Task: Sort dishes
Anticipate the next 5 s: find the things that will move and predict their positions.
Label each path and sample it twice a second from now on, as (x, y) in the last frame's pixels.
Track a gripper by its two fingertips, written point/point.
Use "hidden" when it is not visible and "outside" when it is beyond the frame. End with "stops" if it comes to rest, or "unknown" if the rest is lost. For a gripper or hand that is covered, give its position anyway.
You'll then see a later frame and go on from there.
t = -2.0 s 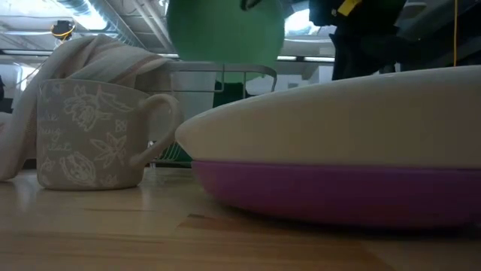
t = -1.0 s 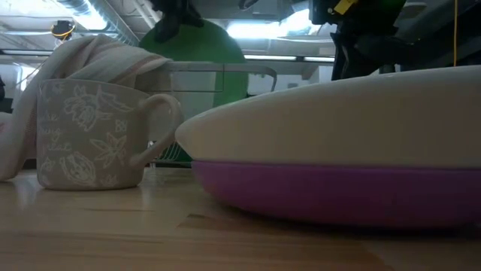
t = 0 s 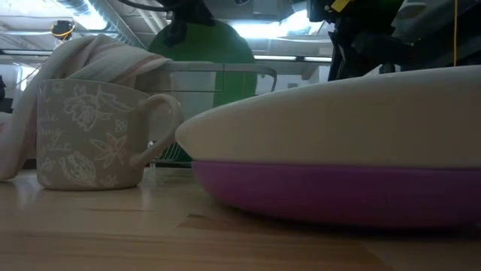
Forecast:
green plate: (200, 75) (203, 87) (205, 79) (201, 89) (194, 110) stops
robot's left gripper: (214, 24)/(214, 24) (219, 35)/(219, 35) (222, 25)/(222, 25) (219, 35)/(219, 35) (212, 57)/(212, 57) (212, 60)/(212, 65) (216, 53)/(215, 61) (227, 25)/(227, 33) (227, 3)/(227, 5) outside outside
robot's right gripper: (334, 88)/(330, 80) (334, 88)/(330, 80) (334, 88)/(330, 80) (333, 88)/(329, 80) (332, 88)/(328, 80) (334, 90)/(330, 83) (333, 90)/(329, 83) (356, 99)/(347, 96) (451, 83)/(420, 96) outside outside

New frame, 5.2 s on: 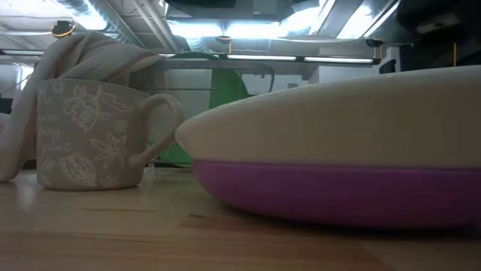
white plate: (365, 126) (362, 132) (358, 127) (366, 97) (374, 76) (377, 40) (338, 9) (316, 4) (303, 4) (282, 9) (261, 14)
purple plate: (362, 192) (362, 190) (357, 183) (352, 184) (359, 184) stops

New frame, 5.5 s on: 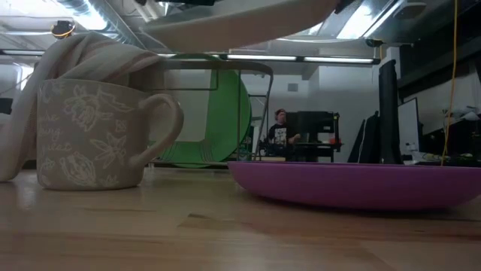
white plate: (240, 19) (234, 11) (228, 4) (229, 1) (249, 12) (238, 56) (243, 40) (259, 4) (229, 3) (190, 21) (169, 47)
robot's left gripper: outside (204, 0)/outside (203, 2)/outside outside outside outside outside outside outside outside (177, 1)/(177, 1)
robot's right gripper: outside outside outside outside (345, 11)/(336, 4) (364, 22)/(351, 13) (368, 24)/(355, 16) outside/(478, 49) outside/(476, 50) (361, 60)/(350, 57) (318, 56)/(312, 56)

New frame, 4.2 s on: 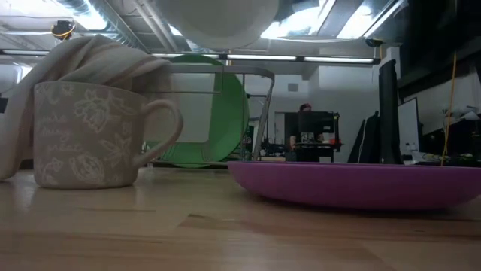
white plate: (216, 2) (173, 34) (166, 56) (171, 79) (174, 92) (177, 104) (179, 114) stops
wire dish rack: (168, 118) (168, 118) (168, 118) (168, 118) (162, 118) (156, 117) (152, 117) stops
striped dish towel: (75, 96) (75, 96) (75, 96) (75, 96) (69, 96) (63, 96) (59, 96) stops
robot's left gripper: outside outside (182, 12)/(182, 12) (192, 35)/(192, 35) (206, 54)/(206, 54) (208, 73)/(208, 73) (210, 76)/(207, 80) (218, 62)/(214, 69) (216, 45)/(213, 52) (200, 34)/(197, 33) (182, 8)/outside
robot's right gripper: (443, 58)/(421, 55) (334, 55)/(326, 54) (314, 65)/(309, 65) (311, 84)/(308, 86) (303, 92)/(299, 93) (300, 92)/(297, 93) (301, 92)/(297, 93) (301, 92)/(298, 93) (314, 89)/(311, 91) (314, 66)/(312, 72) (347, 39)/(341, 42)

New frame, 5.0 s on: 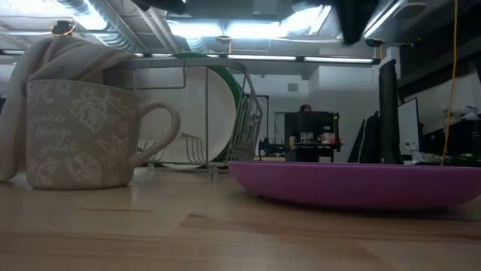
purple plate: (360, 184) (360, 184) (360, 184) (360, 184) (360, 184) (367, 183) (385, 185) (419, 109) (378, 49) (319, 0) hidden
robot's left gripper: (182, 8)/outside outside outside outside outside outside outside outside outside outside outside
robot's right gripper: (347, 39)/(341, 42) outside outside outside/(442, 91) outside/(415, 158) (454, 200)/(396, 171) (469, 197)/(461, 193) outside outside outside outside

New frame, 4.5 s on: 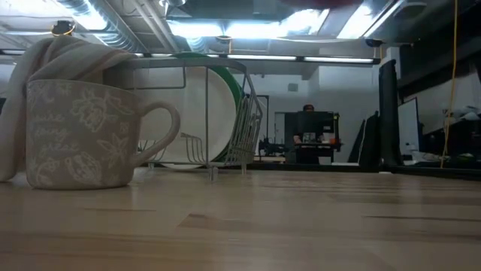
purple plate: (319, 0) hidden hidden hidden (325, 2) (267, 23) (257, 22) (246, 21) (243, 23) (242, 25) (226, 36)
robot's left gripper: outside outside outside outside outside outside (219, 8)/(225, 1) (211, 27)/(218, 19) (216, 20)/(217, 18) (221, 13)/(222, 12) outside
robot's right gripper: outside outside outside outside outside (309, 43)/(309, 43) (307, 42)/(307, 42) (301, 35)/(300, 35) (289, 29)/(288, 28) (291, 40)/(284, 29) (343, 82)/(335, 74)

